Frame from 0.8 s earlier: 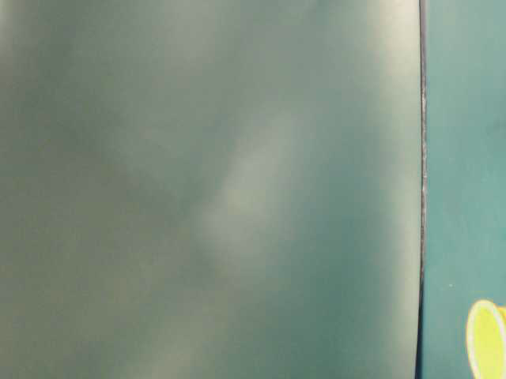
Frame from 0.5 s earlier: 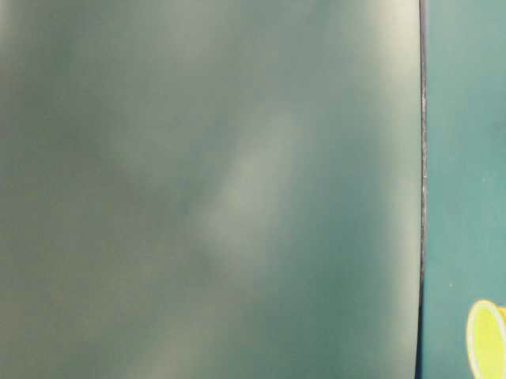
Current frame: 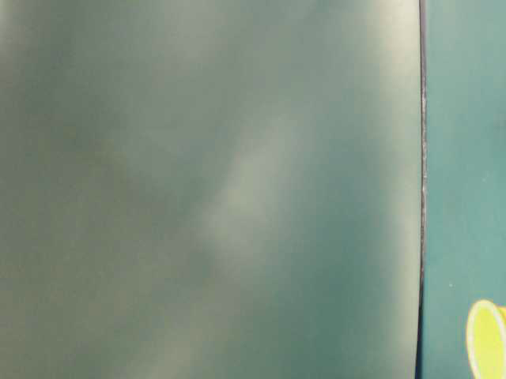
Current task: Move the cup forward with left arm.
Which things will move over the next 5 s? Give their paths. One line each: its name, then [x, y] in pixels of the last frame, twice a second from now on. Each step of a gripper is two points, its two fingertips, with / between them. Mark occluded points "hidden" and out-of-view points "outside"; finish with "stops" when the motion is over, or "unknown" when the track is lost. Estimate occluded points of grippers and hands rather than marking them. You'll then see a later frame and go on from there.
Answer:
yellow plastic cup: [489, 341] [489, 341] [489, 341] [489, 341] [489, 338] [489, 332] [488, 316] [488, 311] [481, 305] hidden hidden
black robot gripper: outside outside outside outside outside [502, 348]/[504, 375] [499, 324]/[504, 356] [502, 314]/[504, 351] [494, 308]/[504, 336] outside outside

